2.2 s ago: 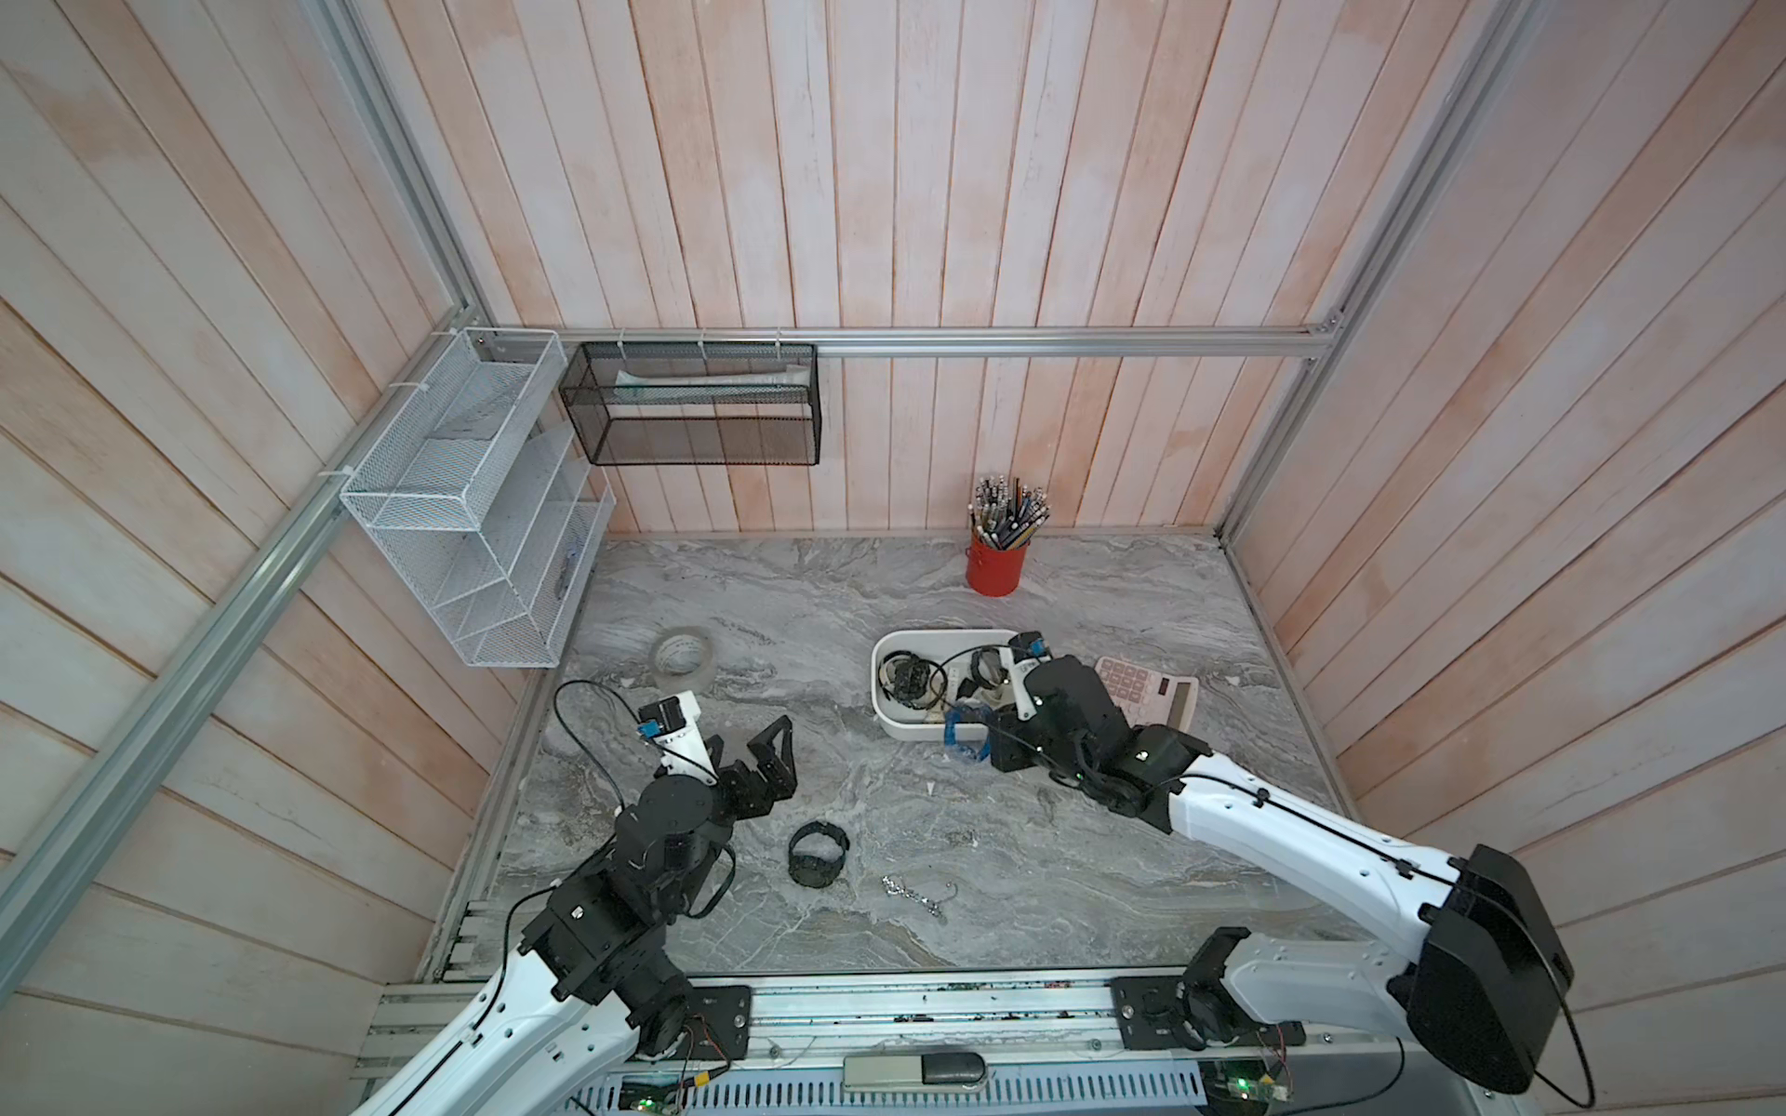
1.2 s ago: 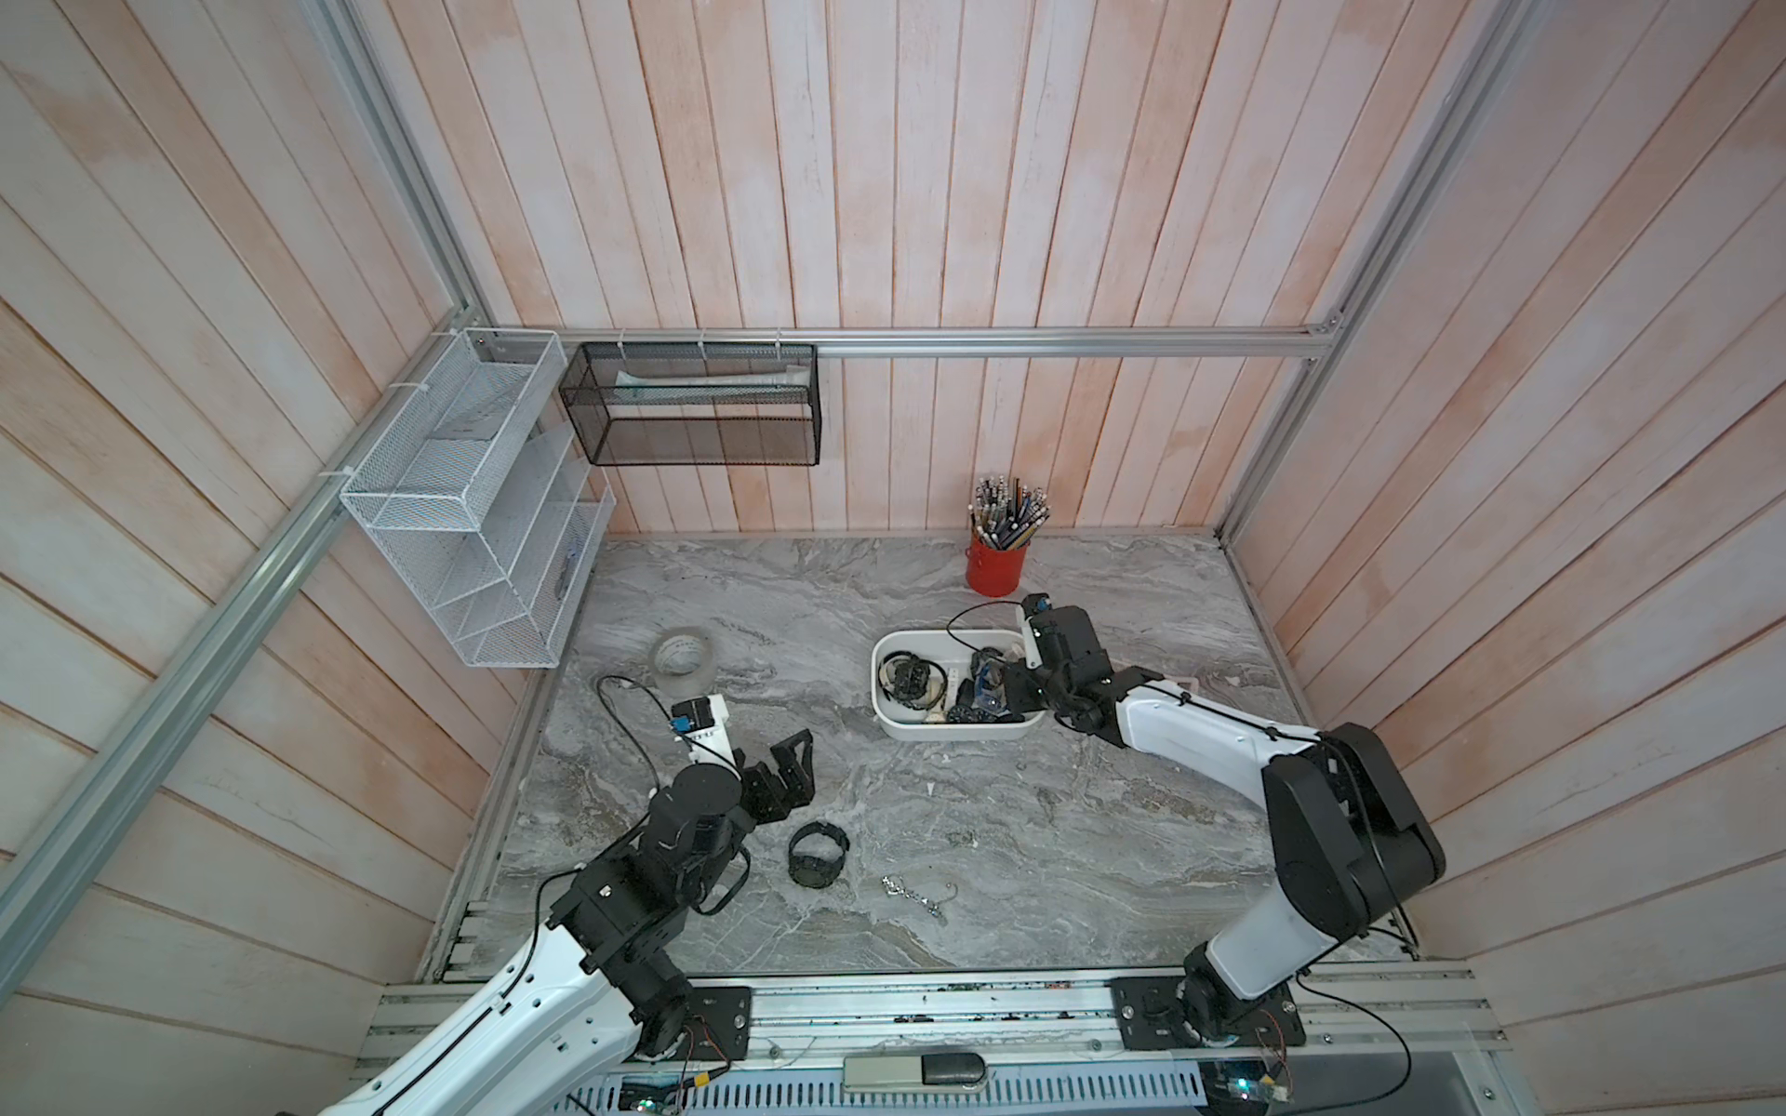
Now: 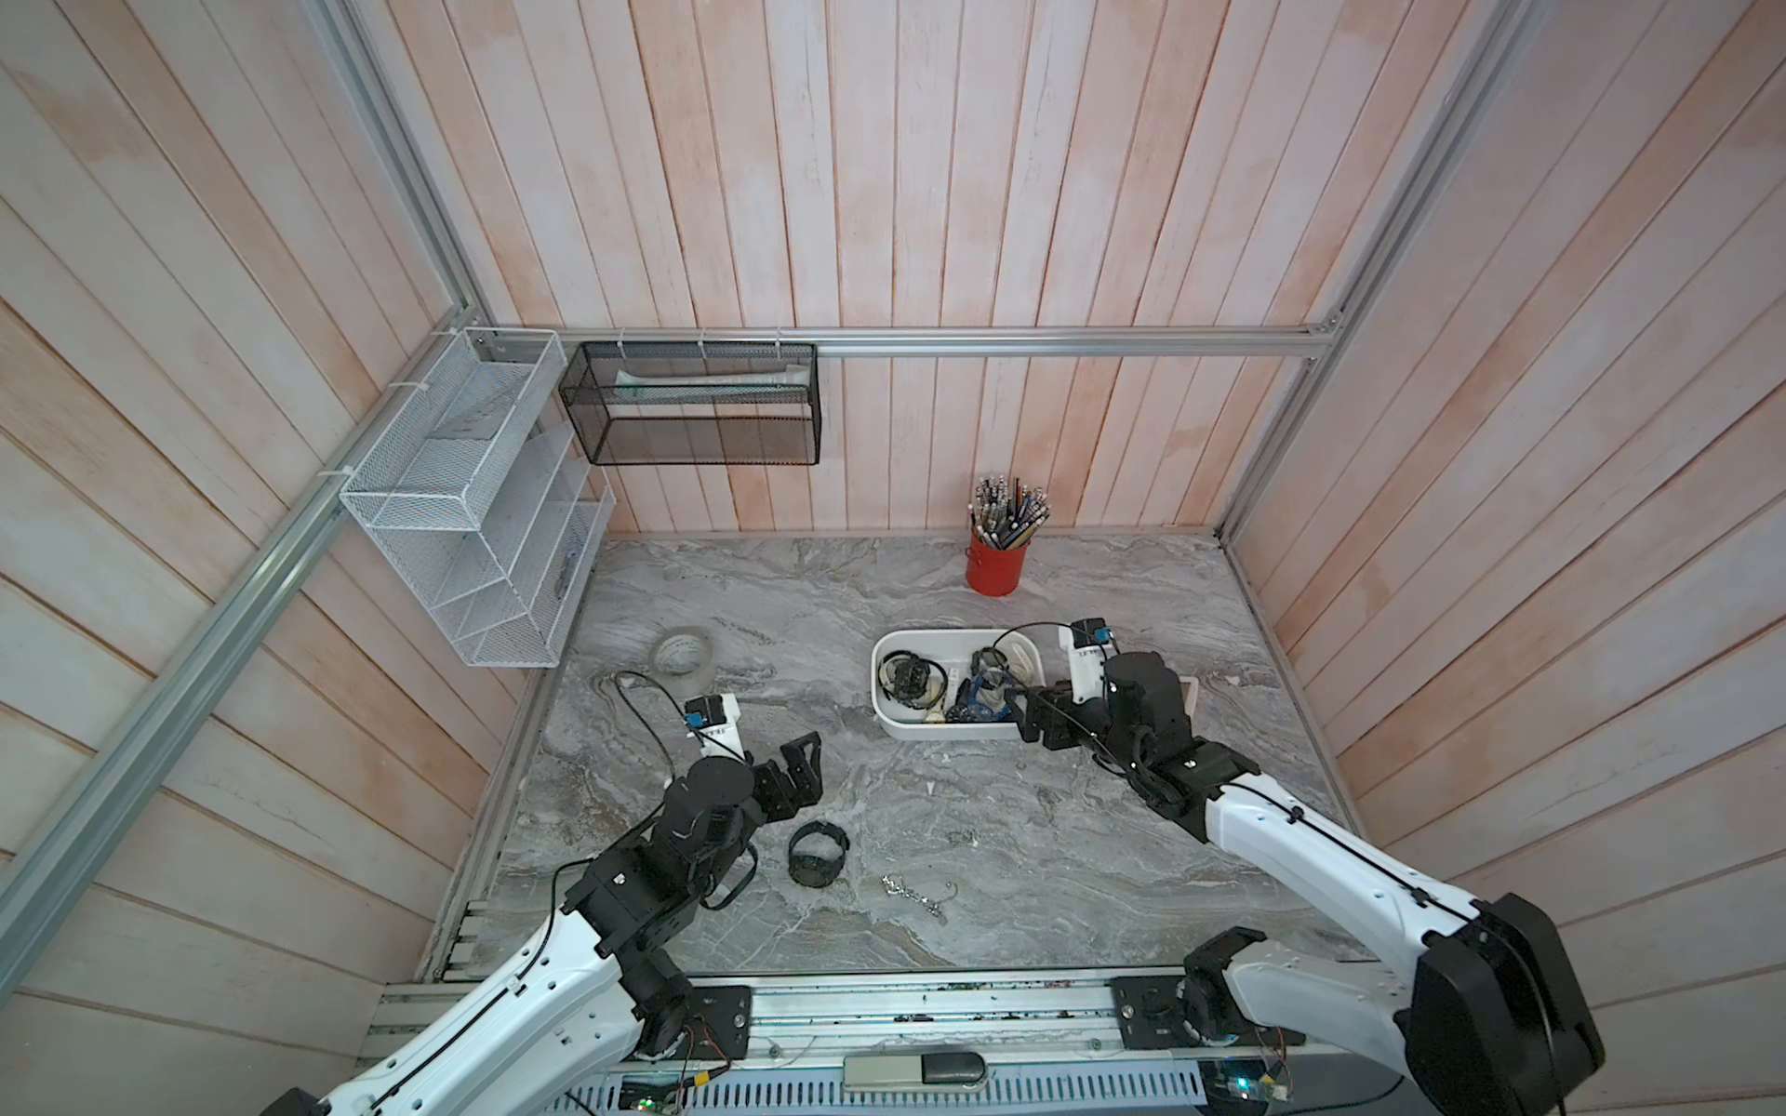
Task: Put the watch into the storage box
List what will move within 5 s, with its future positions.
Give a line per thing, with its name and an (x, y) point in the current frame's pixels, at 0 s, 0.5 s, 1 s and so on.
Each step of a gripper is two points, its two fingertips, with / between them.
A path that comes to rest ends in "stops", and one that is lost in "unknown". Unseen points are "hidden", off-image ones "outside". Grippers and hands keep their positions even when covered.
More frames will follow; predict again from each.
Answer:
black watch: (818, 854) (818, 854) (818, 854) (818, 854) (818, 854) (824, 841) (883, 756) (935, 690) stops
left gripper: (754, 753)/(818, 734) (784, 778)/(815, 781) (792, 810)/(817, 821) (800, 830)/(823, 844) (810, 838)/(828, 848) (819, 829)/(833, 838) (878, 741)/(892, 750) (931, 676)/(945, 683) (950, 675)/(964, 681) (949, 678)/(982, 689) (932, 619)/(966, 617)

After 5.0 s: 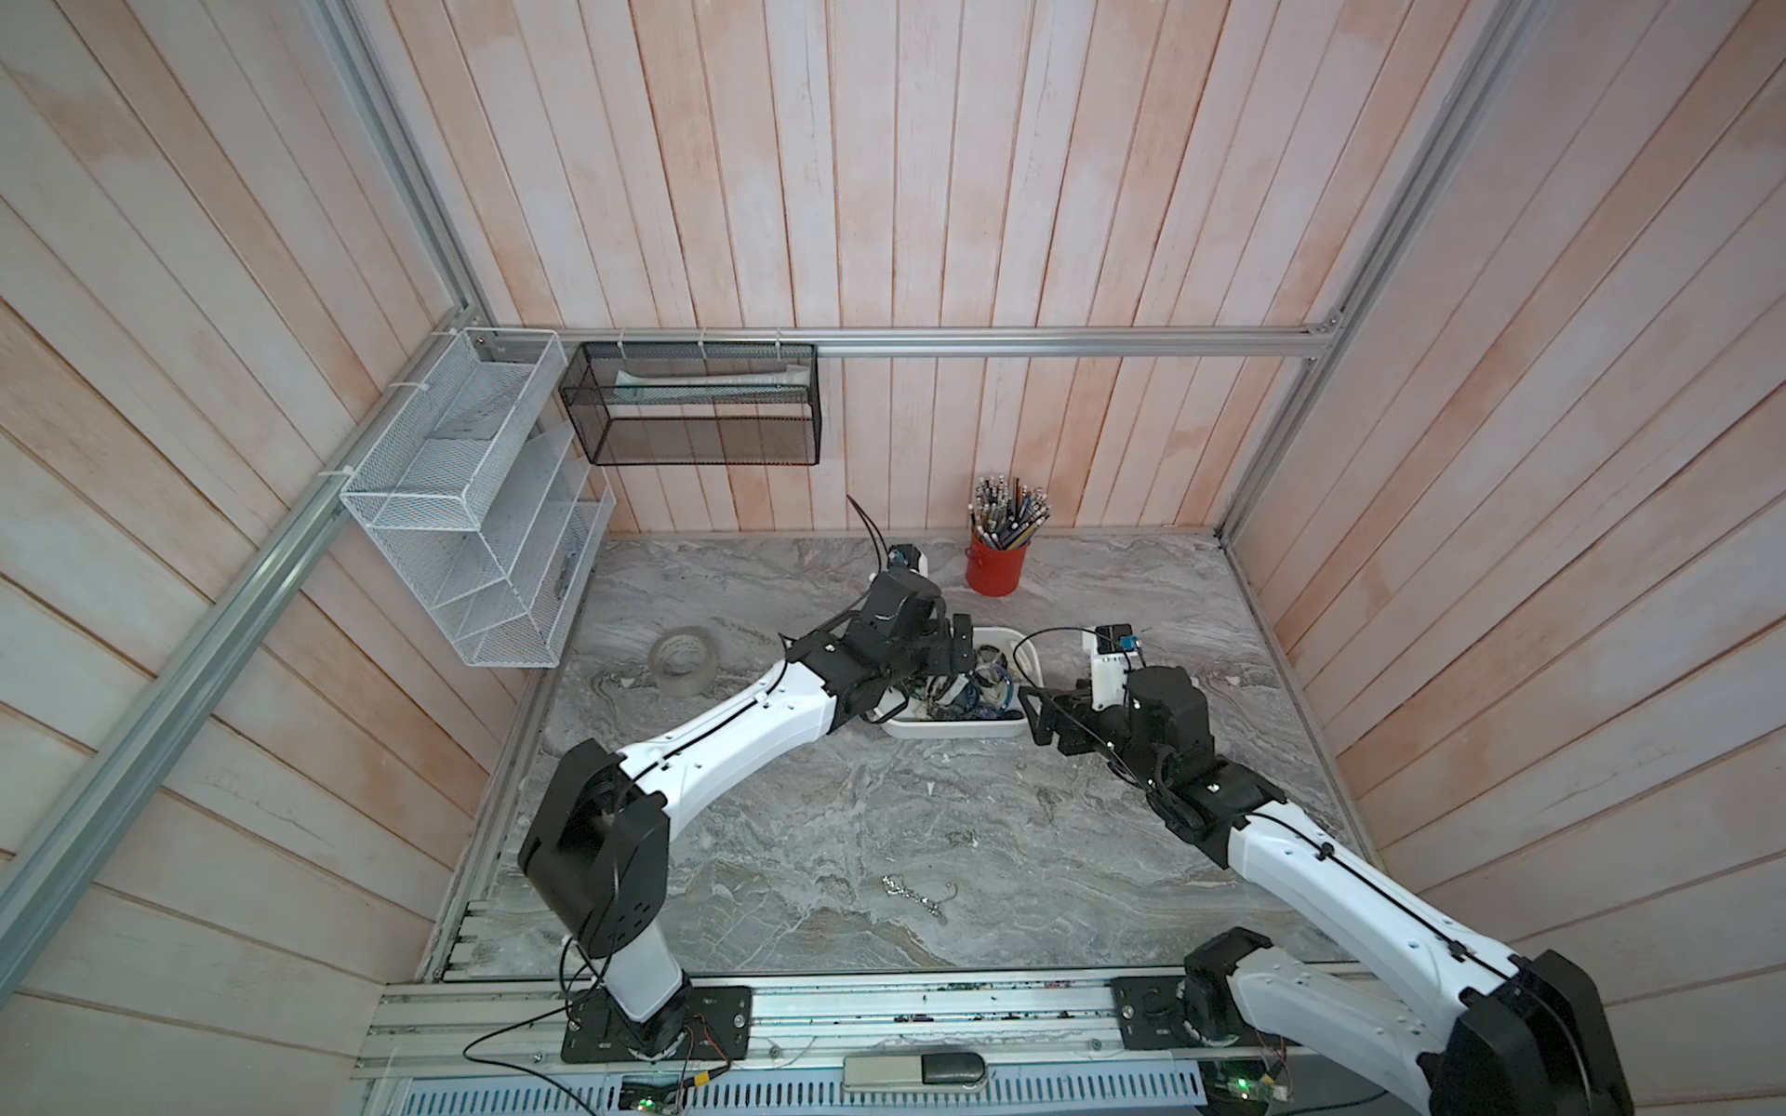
silver watch: (910, 896) (910, 896) (910, 896) (910, 896) (910, 896) (910, 896) (907, 893) (909, 885) (929, 850) (948, 793) (961, 735)
left gripper: (932, 619)/(966, 617) (867, 676)/(915, 670) (803, 734)/(864, 723) (774, 743)/(841, 729) stops
right gripper: (1035, 739)/(1019, 689) (1021, 771)/(998, 723) (1007, 803)/(978, 758) (978, 874)/(945, 834) (951, 921)/(920, 887) (938, 927)/(909, 894) (924, 915)/(904, 890) (920, 896)/(911, 882) (937, 853)/(927, 839) (953, 792)/(943, 776) (965, 732)/(957, 715)

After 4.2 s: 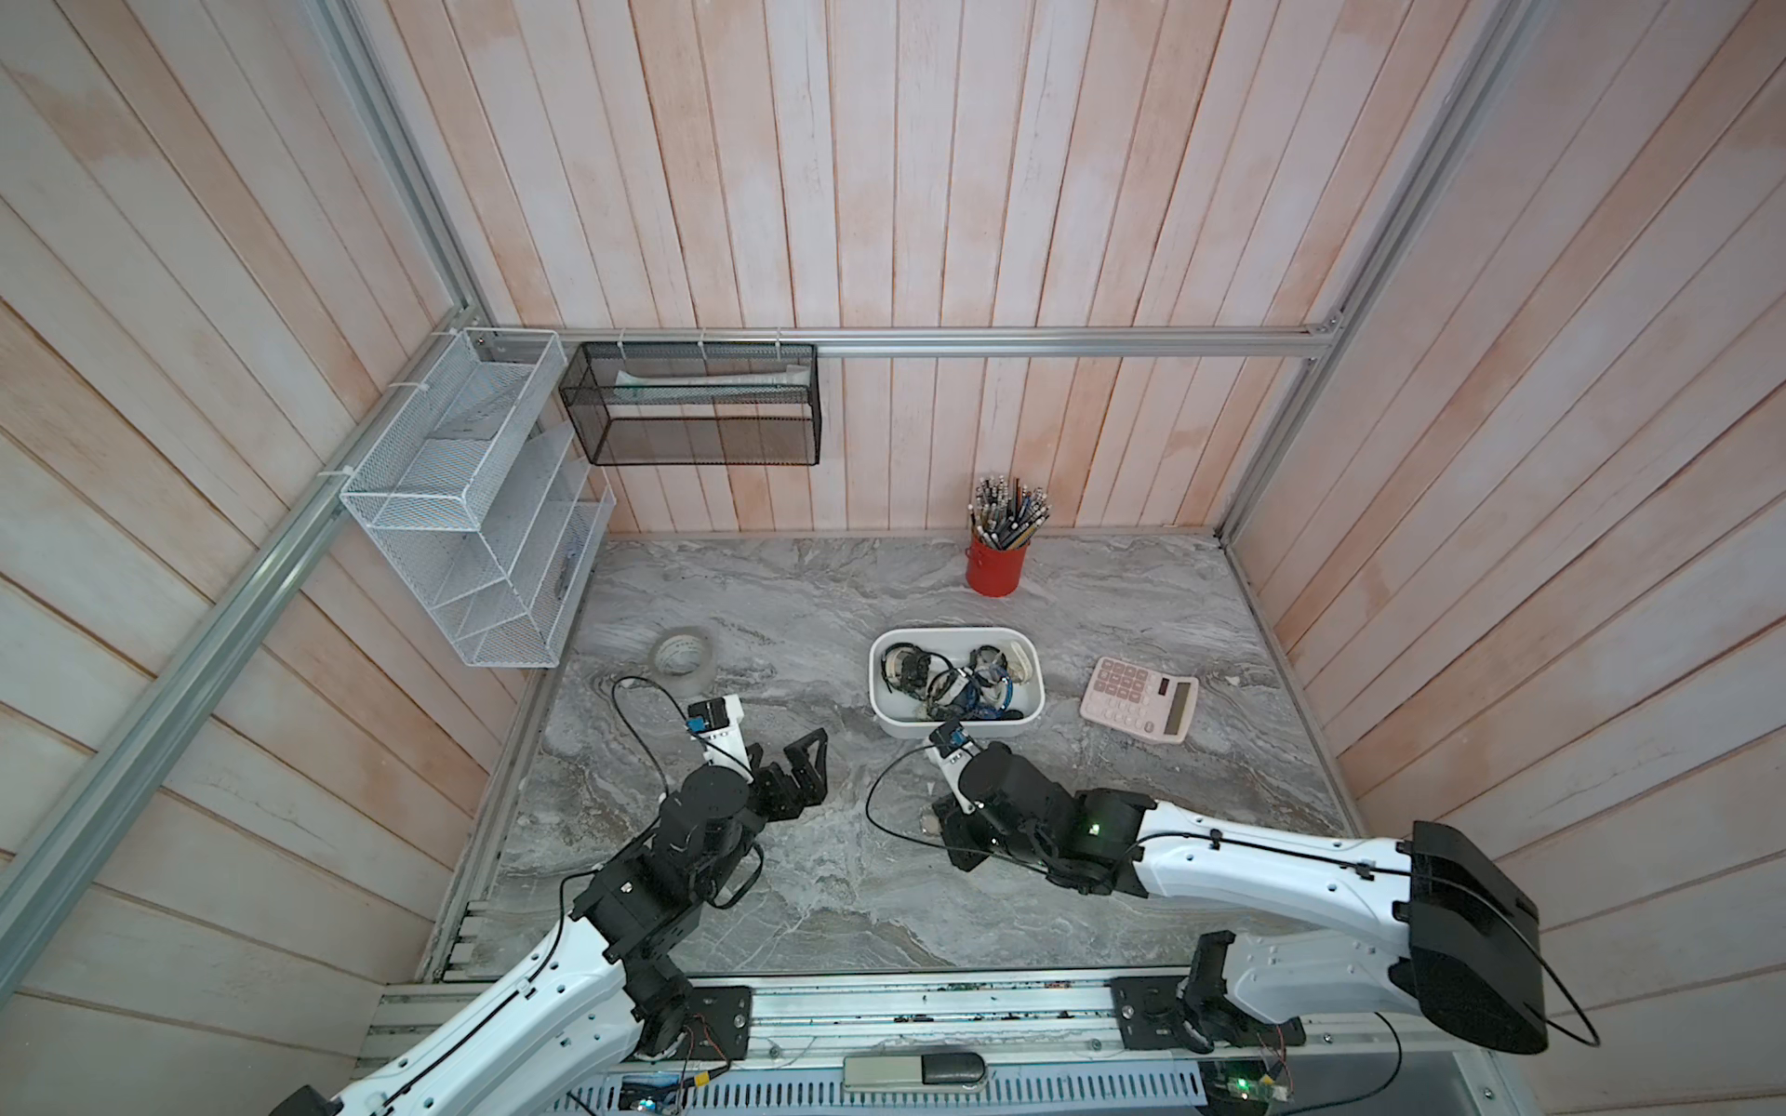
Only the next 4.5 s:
silver watch: (941, 829) (953, 770) (966, 711) (979, 653) (966, 672) stops
left gripper: (759, 745)/(823, 731) (762, 746)/(827, 732) (765, 747)/(831, 733) (767, 748)/(834, 734) (767, 748)/(834, 734) (765, 748)/(832, 734) (689, 731)/(804, 700) (628, 729)/(724, 700) (619, 700)/(709, 678) (622, 689)/(712, 670)
right gripper: (946, 829)/(935, 812) (958, 768)/(949, 751) (970, 708)/(963, 691) (982, 647)/(977, 631) (968, 667)/(960, 650) (974, 653)/(952, 611) (1063, 700)/(1061, 644) (1116, 691)/(1190, 689) (1145, 675)/(1239, 698) (1150, 670)/(1245, 697)

